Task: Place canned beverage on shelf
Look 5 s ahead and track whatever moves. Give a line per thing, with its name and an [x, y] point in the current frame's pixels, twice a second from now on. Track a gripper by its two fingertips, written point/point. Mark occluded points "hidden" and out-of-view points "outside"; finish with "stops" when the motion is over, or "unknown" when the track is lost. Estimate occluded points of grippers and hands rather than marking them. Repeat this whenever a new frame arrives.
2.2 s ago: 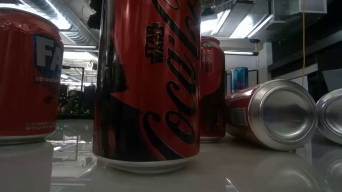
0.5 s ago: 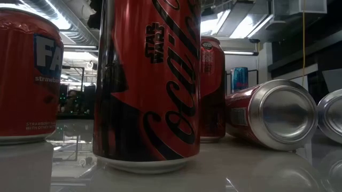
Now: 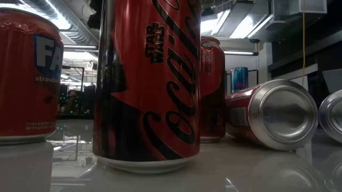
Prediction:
silver Diet Coke can: [338, 116] [339, 116] [340, 116] [340, 116] [341, 116] [336, 116] [311, 110] [286, 84] [263, 65] [252, 73] [240, 81]
black robot gripper: outside outside outside outside outside outside outside outside [260, 47]/[268, 44] [247, 57]/[256, 54] [233, 66]/[244, 63]

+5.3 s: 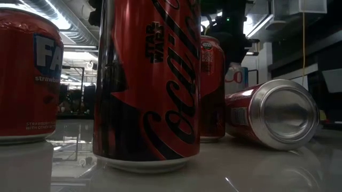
silver Diet Coke can: [234, 86] [233, 87] [232, 87] [231, 87] [231, 87] [231, 87] [231, 87] [230, 87] [227, 88] [225, 88] [223, 89]
black robot gripper: [226, 72]/[237, 68] [224, 70]/[237, 69] [223, 58]/[236, 60] [239, 31]/[248, 36] [271, 54]/[282, 55] [258, 76]/[268, 78] [240, 88]/[247, 88] [227, 87]/[234, 87] [225, 87]/[232, 88] [226, 89]/[233, 90] [228, 92]/[234, 92]

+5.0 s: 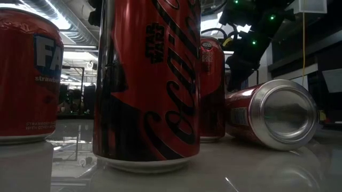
black robot gripper: [228, 92]/[234, 92] [226, 91]/[232, 91] [231, 81]/[235, 81] [230, 82]/[234, 82] [228, 68]/[231, 68] [212, 50]/[221, 53] [206, 46]/[219, 52] [203, 45]/[219, 54] [201, 44]/[216, 53] [202, 47]/[221, 57] [206, 54]/[224, 64]

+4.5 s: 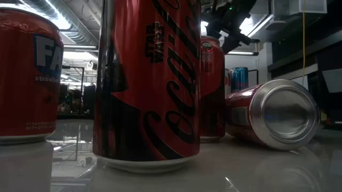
black robot gripper: [202, 47]/[221, 57] [206, 54]/[224, 64] [207, 62]/[223, 70] [207, 66]/[221, 73] [207, 64]/[218, 70] [209, 65]/[217, 68] [216, 75]/[222, 77] [220, 81]/[225, 82] [217, 81]/[221, 82] [217, 82]/[222, 83] [214, 81]/[219, 82]

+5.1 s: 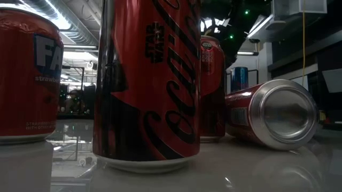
black robot gripper: [213, 81]/[217, 82] [211, 83]/[216, 83] [208, 80]/[213, 81] [213, 70]/[217, 70] [218, 59]/[222, 59] [220, 51]/[224, 51] [220, 49]/[223, 50] [216, 45]/[221, 46] [212, 30]/[217, 33] [209, 38]/[217, 42] [203, 48]/[219, 54]

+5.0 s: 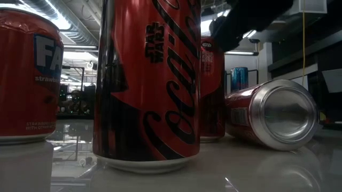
red and black Coca-Cola can: [200, 89] [198, 87] [209, 79] [249, 63] [292, 70] [302, 94] [301, 101] [298, 103] [295, 104] stops
red strawberry Fanta can: [268, 115] [267, 115] [279, 115] [307, 116] [327, 116] [336, 116] [339, 116] stops
black robot gripper: [203, 48]/[219, 54] [197, 63]/[211, 60] [205, 56]/[226, 55] [239, 45]/[263, 54] [274, 55]/[302, 61] [282, 80]/[320, 83] [281, 89]/[321, 91] [280, 93]/[320, 94] [279, 92]/[317, 92] [282, 70]/[309, 69] [284, 49]/[301, 46]

